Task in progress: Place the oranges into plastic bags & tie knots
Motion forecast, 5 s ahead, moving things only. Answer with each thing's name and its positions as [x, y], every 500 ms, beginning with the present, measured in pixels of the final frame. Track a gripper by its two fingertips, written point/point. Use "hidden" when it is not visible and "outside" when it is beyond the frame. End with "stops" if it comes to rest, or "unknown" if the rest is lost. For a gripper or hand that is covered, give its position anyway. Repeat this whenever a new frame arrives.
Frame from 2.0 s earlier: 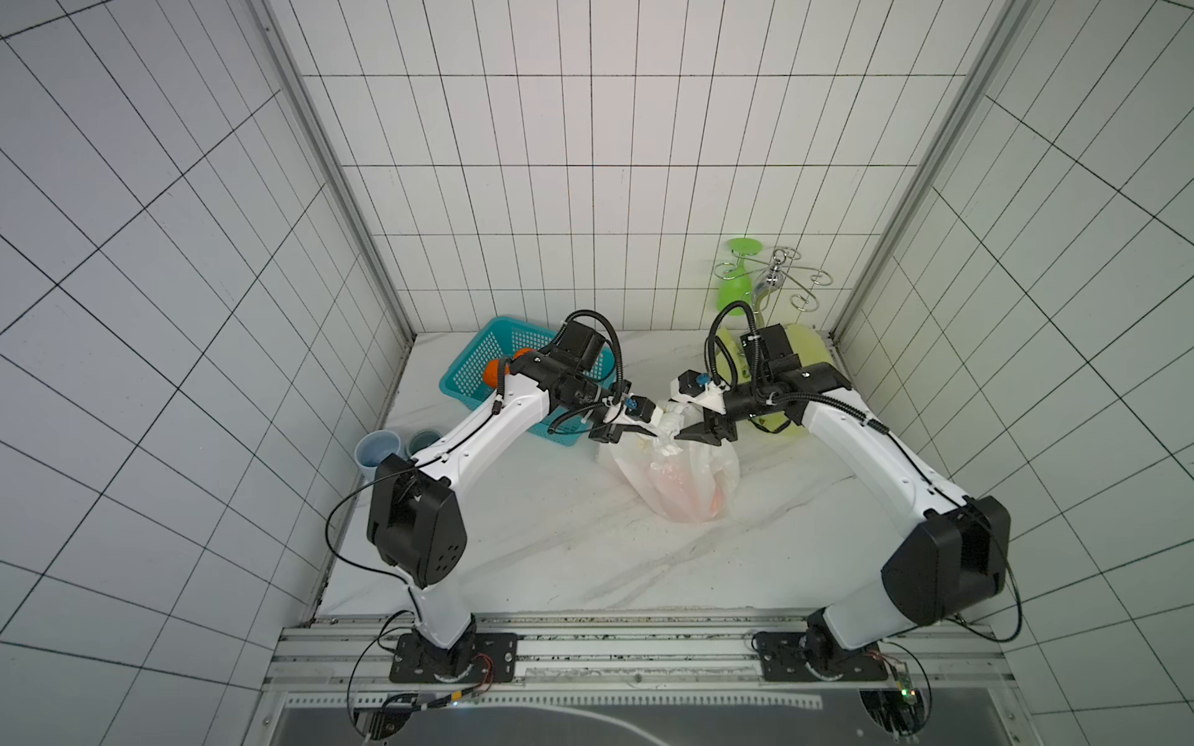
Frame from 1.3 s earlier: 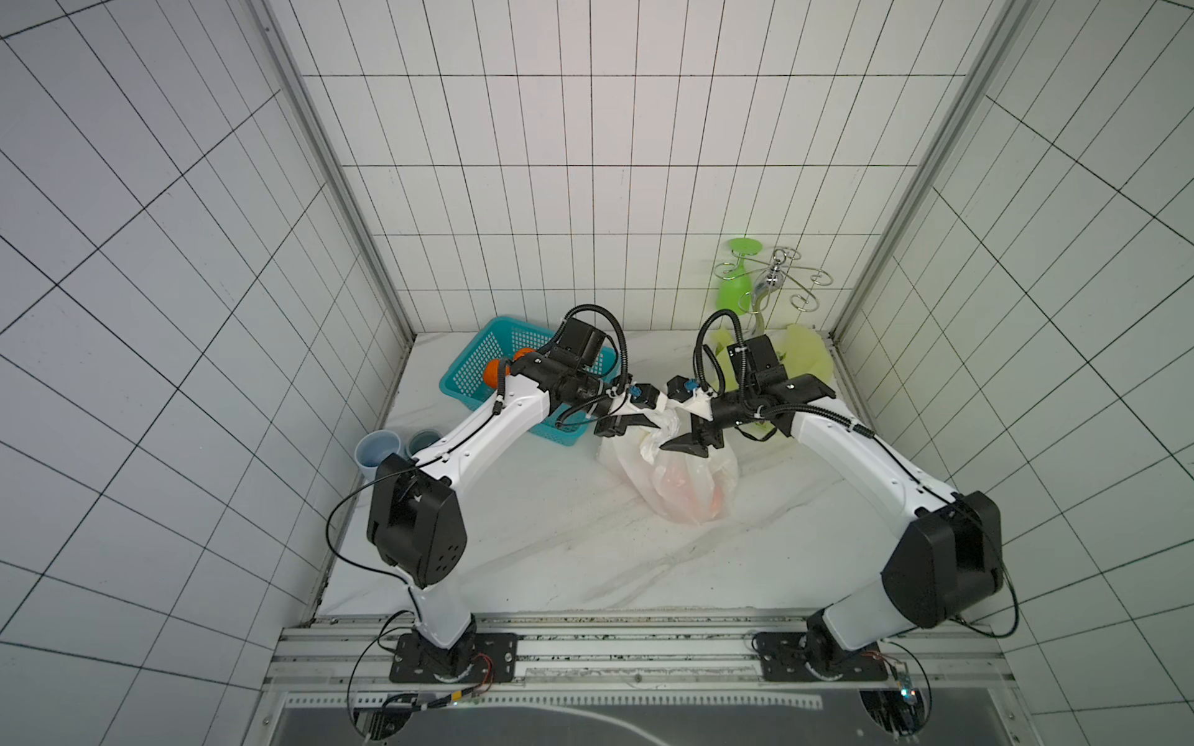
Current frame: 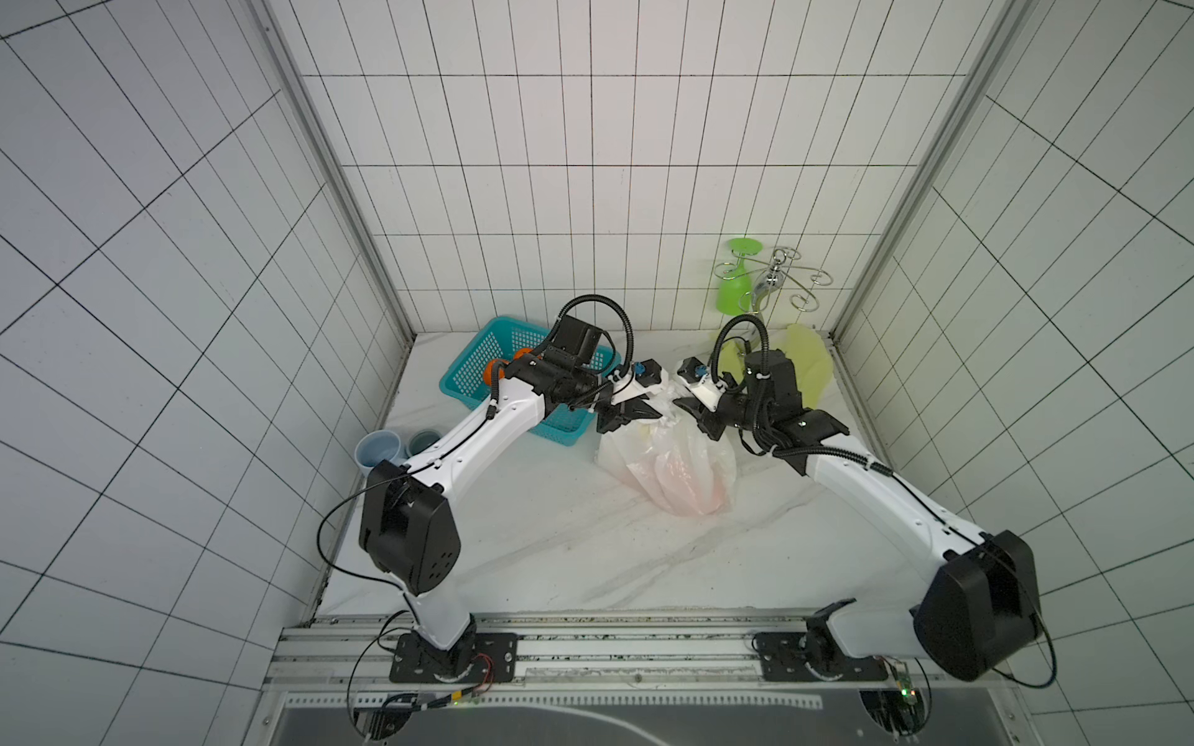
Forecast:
robot's left gripper: [661, 416]/[661, 417] [661, 414]/[661, 414] [664, 416]/[664, 416] [663, 422]/[663, 422] [664, 423]/[664, 424] [666, 422]/[666, 422] [679, 422]/[687, 442] [660, 423]/[667, 466] [650, 435]/[653, 449] [656, 428]/[661, 446] [664, 426]/[667, 437]
robot's right gripper: [675, 399]/[679, 391] [690, 426]/[700, 397] [674, 426]/[689, 380] [670, 408]/[678, 379] [666, 396]/[675, 370] [660, 387]/[662, 383] [661, 386]/[661, 386] [666, 411]/[666, 411] [663, 422]/[663, 422] stops

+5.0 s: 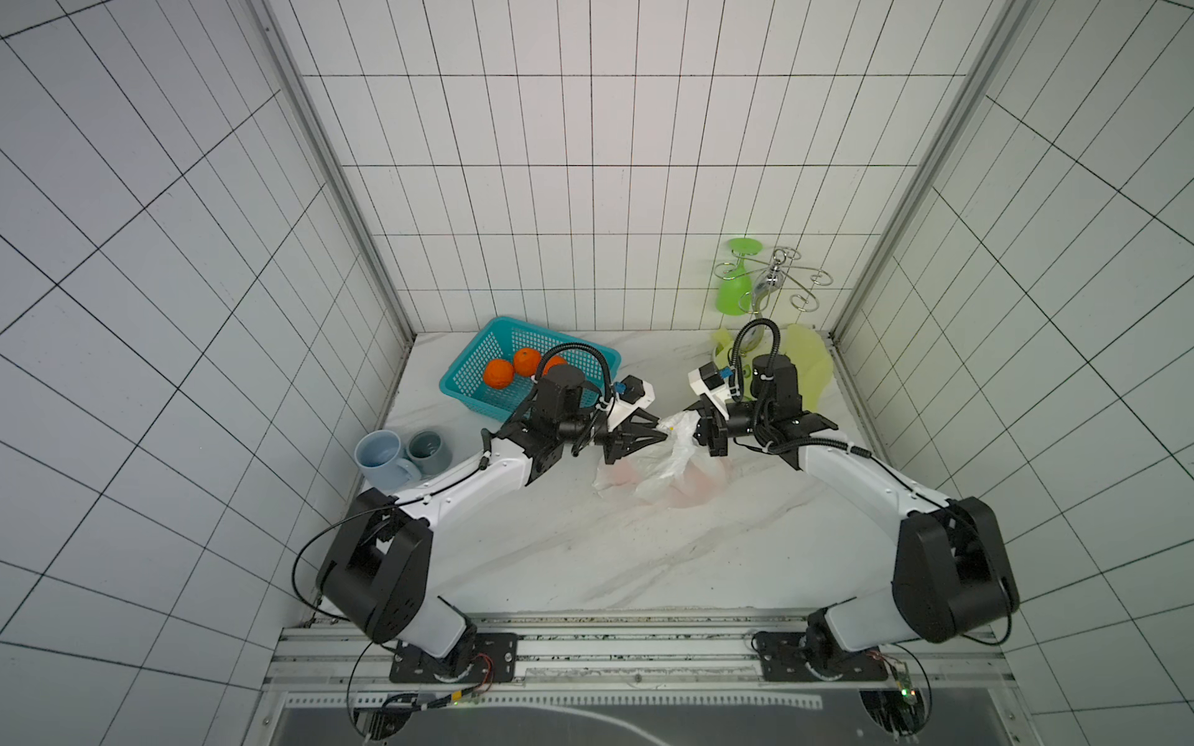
robot's left gripper: [664, 426]/[667, 437] [662, 431]/[663, 433] [653, 432]/[653, 432] [651, 425]/[651, 425] [653, 429]/[653, 429] [657, 427]/[657, 427] [658, 428]/[658, 428] [657, 424]/[657, 424] [655, 424]/[655, 425] [644, 429]/[644, 429] [632, 428]/[633, 428]
robot's right gripper: [660, 427]/[660, 427] [660, 429]/[660, 429] [671, 431]/[672, 417] [681, 434]/[687, 407] [692, 463]/[697, 435] [669, 477]/[672, 451] [663, 468]/[667, 443] [658, 465]/[662, 446] [671, 457]/[672, 456] [688, 470]/[688, 470] [697, 467]/[697, 466]

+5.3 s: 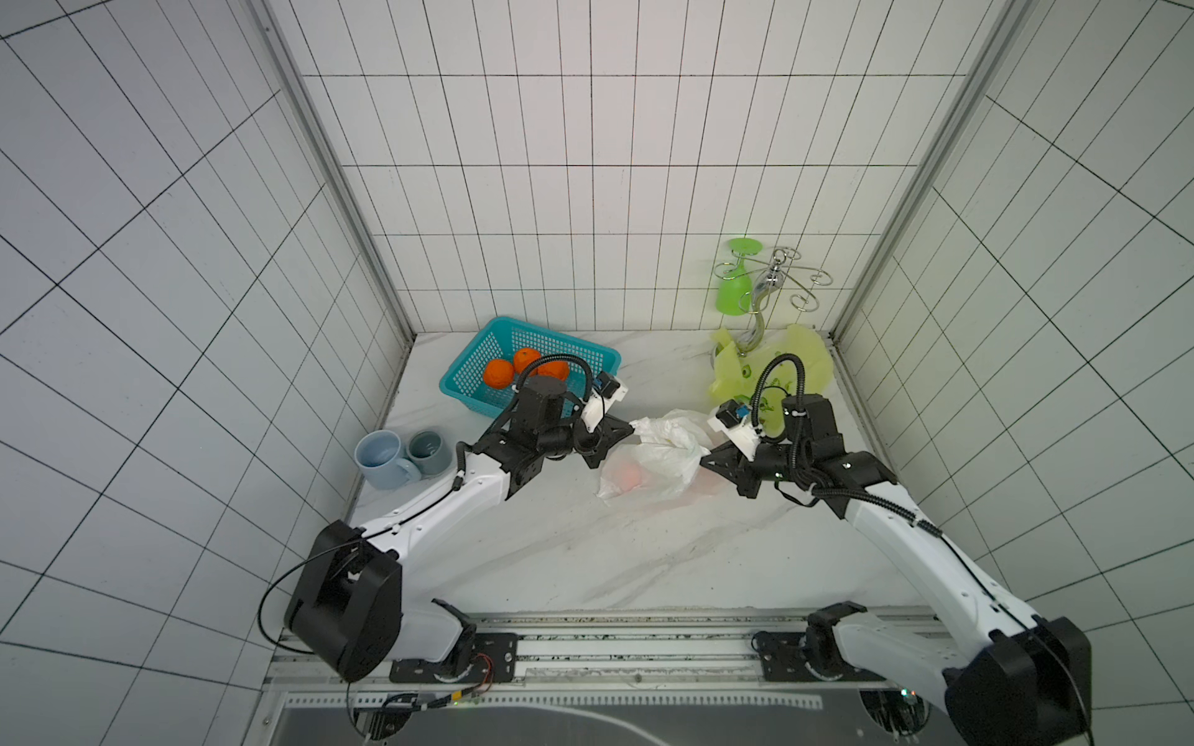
robot's left gripper: [632, 429]/[633, 429] [633, 428]/[633, 428] [603, 413]/[603, 413] [587, 410]/[587, 410] [562, 412]/[565, 414] [607, 408]/[623, 446] [626, 432]/[627, 435] [596, 419]/[596, 419] [586, 422]/[586, 422] [576, 384]/[604, 409] [519, 369]/[554, 388]
robot's right gripper: [699, 461]/[700, 459] [702, 452]/[702, 451] [729, 445]/[730, 444] [738, 448]/[738, 448] [749, 478]/[749, 477] [740, 482]/[740, 482] [739, 483]/[739, 483] [737, 482]/[737, 481] [755, 489]/[755, 488] [732, 477]/[753, 442] [667, 460]/[685, 426]

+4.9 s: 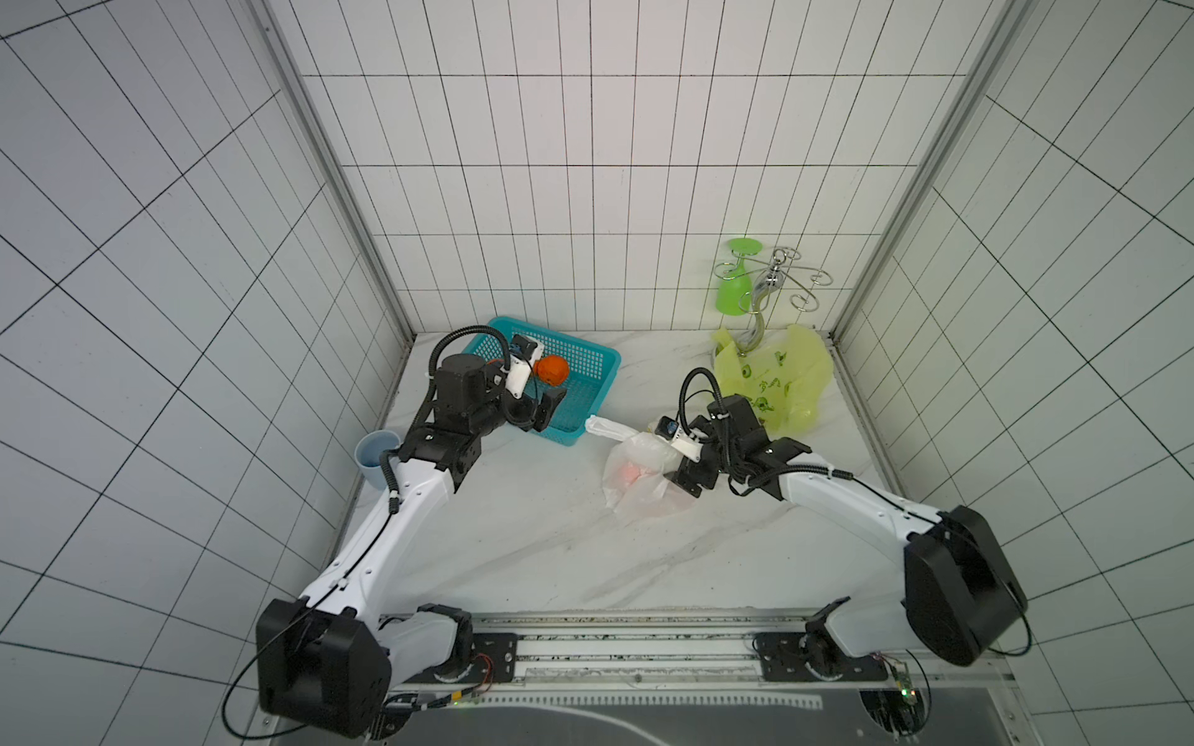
white plastic bag: [651, 472] [666, 396] [672, 382] [672, 382] [672, 383] [674, 384] [674, 384] [674, 384] hidden hidden hidden
yellow-green plastic bag: [772, 377] [779, 376] [776, 380] [778, 380] [799, 392] [779, 441] [689, 427] [675, 424] [665, 417] [655, 410] [666, 428]
robot's left gripper: [531, 370]/[564, 391] [503, 382]/[539, 396] [512, 390]/[546, 405] [518, 391]/[550, 407] [525, 395]/[556, 412] [569, 405]/[594, 432] [616, 396]/[636, 419] [647, 400]/[647, 400] [640, 378]/[640, 378] [644, 388]/[650, 385] [609, 386]/[627, 399]
robot's right gripper: [667, 475]/[683, 434] [670, 368]/[696, 345] [763, 347]/[804, 327] [802, 391]/[842, 388] [887, 391]/[887, 391] [800, 446]/[800, 446] [713, 427]/[713, 426] [717, 381]/[720, 373] [704, 360]/[740, 318] [671, 406]/[673, 402] [702, 406]/[702, 406]

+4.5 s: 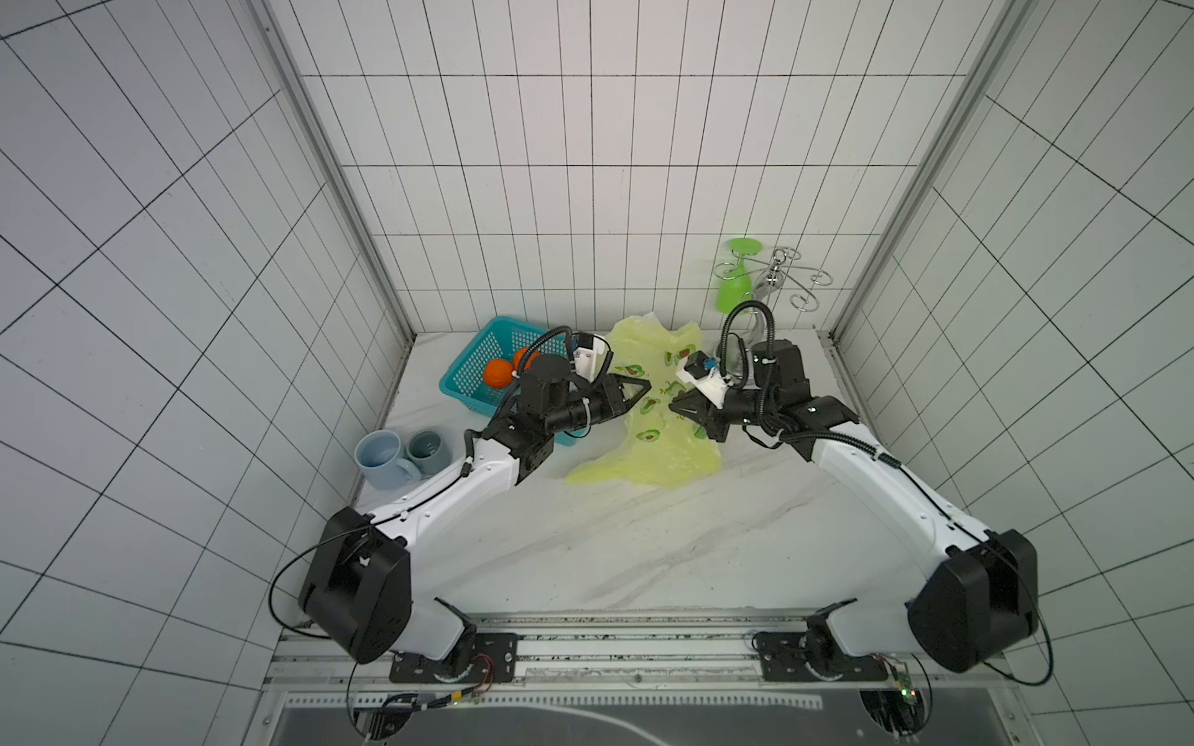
yellow-green plastic bag: [655, 410] [666, 428] [678, 427] [677, 415] [664, 428] [659, 434] [659, 422] [662, 415] [667, 419] stops
orange: hidden hidden [554, 371] [554, 371] [554, 371] [554, 371] [554, 371] hidden hidden [567, 386] [616, 406]
robot's left gripper: [644, 388]/[650, 385] [609, 386]/[627, 399] [641, 397]/[651, 402] [622, 387]/[622, 387] [640, 401]/[640, 401] [643, 403]/[643, 403] [581, 397]/[603, 413] [524, 361]/[555, 378] [547, 355]/[572, 378] [546, 382]/[565, 399] [602, 416]/[613, 444]
robot's right gripper: [671, 406]/[673, 402] [702, 407]/[702, 406] [695, 412]/[695, 411] [743, 372]/[759, 360] [699, 401]/[724, 368] [684, 445]/[707, 409] [707, 413]/[707, 412] [704, 407]/[704, 407] [705, 406]/[705, 405] [705, 404]/[705, 404] [695, 409]/[695, 409]

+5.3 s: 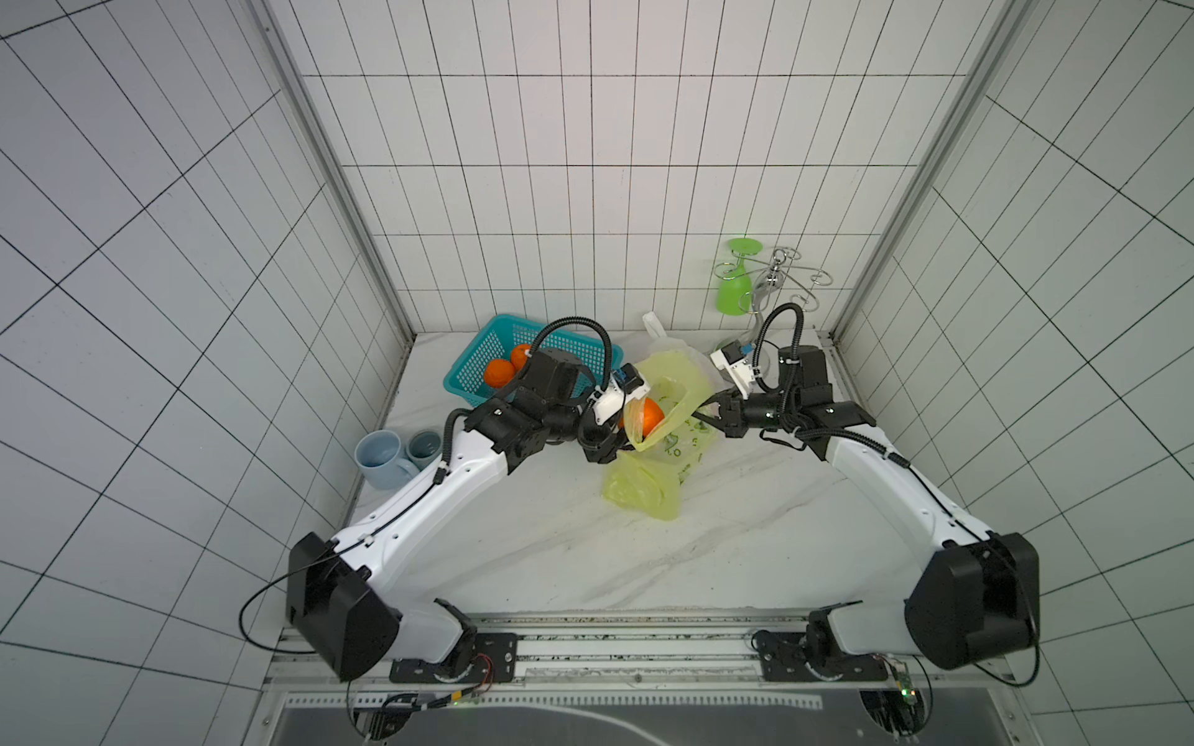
orange: [645, 418] [654, 427] [662, 428] stops
orange: [526, 358] hidden hidden [529, 358] hidden hidden [655, 423] [643, 455] stops
robot's left gripper: [632, 415]/[645, 441] [626, 410]/[650, 443] [569, 387]/[589, 423] [505, 354]/[536, 373] [519, 353]/[542, 368] [530, 371]/[549, 387] [630, 427]/[642, 449] [647, 400]/[672, 430] [554, 365]/[579, 394] [484, 358]/[516, 375] [494, 367]/[515, 379]
robot's right gripper: [687, 409]/[687, 409] [696, 400]/[696, 400] [708, 392]/[708, 392] stops

